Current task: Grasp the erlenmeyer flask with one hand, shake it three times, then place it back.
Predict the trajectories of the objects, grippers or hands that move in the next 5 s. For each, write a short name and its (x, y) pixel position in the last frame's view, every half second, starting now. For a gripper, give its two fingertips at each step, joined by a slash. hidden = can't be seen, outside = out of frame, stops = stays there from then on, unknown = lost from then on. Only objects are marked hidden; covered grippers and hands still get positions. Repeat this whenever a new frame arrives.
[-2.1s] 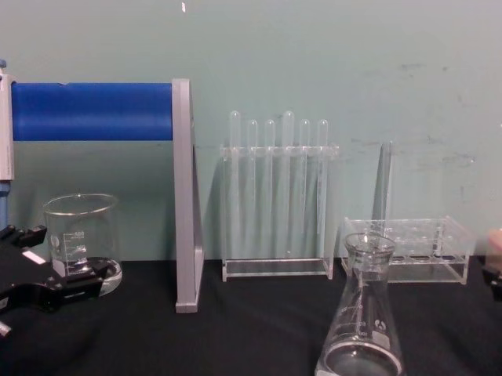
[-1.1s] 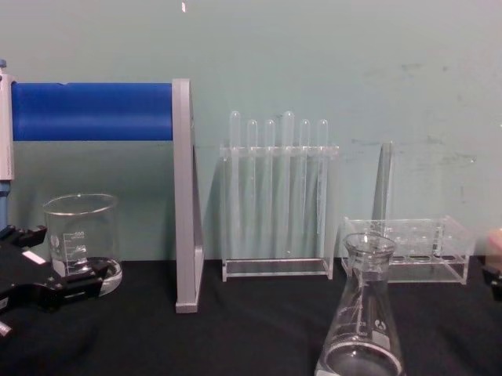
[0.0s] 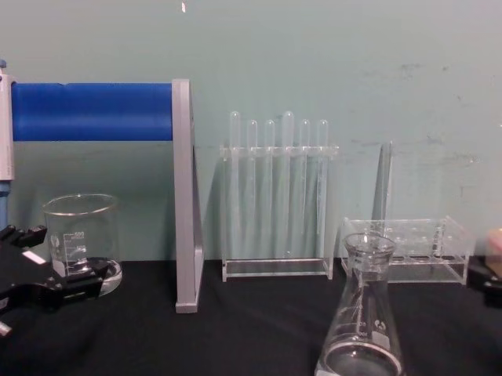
glass erlenmeyer flask: (363, 317) (363, 317) (363, 317) (363, 317) (363, 317) (363, 317) (363, 317) (364, 317) (368, 308) (370, 280) (371, 252)
robot's right gripper: (476, 271)/outside (425, 285)/(477, 256) (380, 284)/(430, 255) (348, 283)/(398, 254) (328, 277)/(378, 250) (327, 270)/(378, 245) (327, 270)/(378, 245) (334, 265)/(370, 247) (341, 262)/(364, 250) (344, 198)/(368, 189) (349, 170)/(374, 163)

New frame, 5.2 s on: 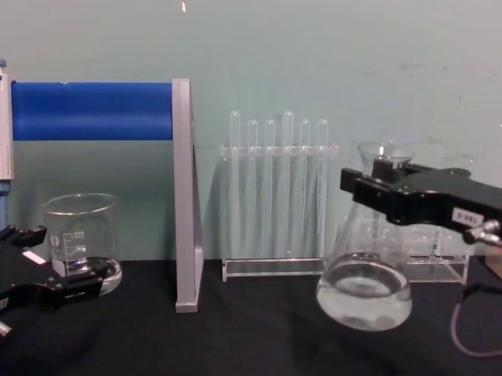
glass erlenmeyer flask: (372, 240) (315, 260) (267, 278) (284, 272) (360, 241) (417, 221) (412, 225) (364, 243) (318, 261) (291, 272) (358, 242)
robot's right gripper: (346, 174)/(372, 167) (287, 187)/(314, 177) (226, 204)/(256, 191) (245, 200)/(273, 188) (350, 167)/(377, 162) (405, 154)/(433, 150) (428, 155)/(457, 150) (346, 175)/(374, 167) (266, 198)/(294, 186) (257, 199)/(285, 186) (333, 177)/(360, 168)

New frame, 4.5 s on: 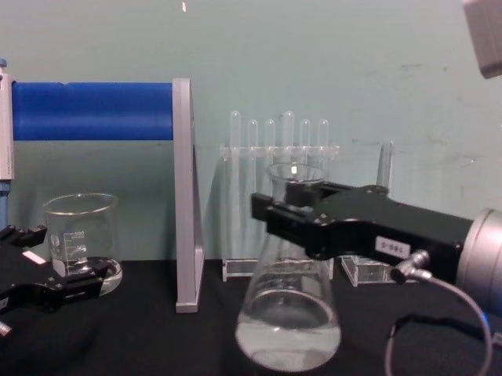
glass erlenmeyer flask: (291, 272) (358, 242) (411, 226) (446, 221) (410, 232) (367, 245) (309, 268) (279, 282) (301, 268) (376, 240) (432, 225)
robot's right gripper: (257, 199)/(285, 186) (333, 177)/(360, 168) (388, 165)/(415, 158) (427, 160)/(456, 155) (416, 165)/(444, 160) (343, 178)/(370, 170) (273, 200)/(301, 188) (231, 215)/(260, 200) (266, 199)/(293, 187) (353, 172)/(380, 164) (414, 164)/(443, 157)

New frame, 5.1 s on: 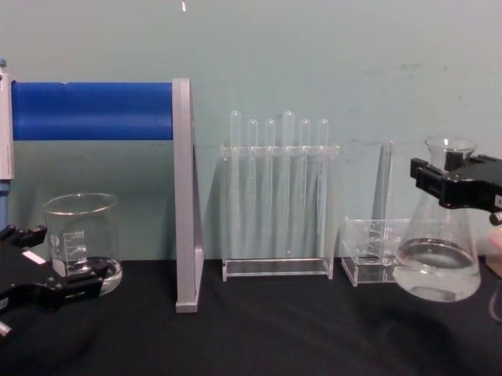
glass erlenmeyer flask: (442, 223) (415, 230) (391, 239) (367, 248) (354, 266) (349, 286) (344, 305) (341, 315) stops
robot's right gripper: (418, 163)/(447, 157) (391, 168)/(419, 161) (348, 176)/(376, 168) (334, 181)/(361, 172) (327, 204)/(353, 194) (320, 232)/(345, 221) (314, 250)/(339, 238) (313, 261)/(337, 249) (312, 265)/(336, 252) (306, 267)/(342, 249) (297, 272)/(352, 245)

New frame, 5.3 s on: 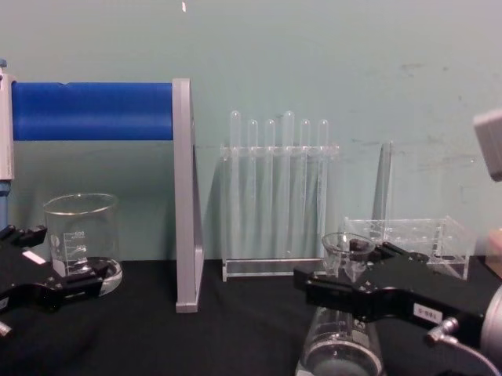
robot's right gripper: (298, 272)/(352, 245) (326, 287)/(378, 259) (383, 292)/(433, 261) (444, 253)/outside (439, 247)/(500, 226) (435, 251)/(496, 227) stops

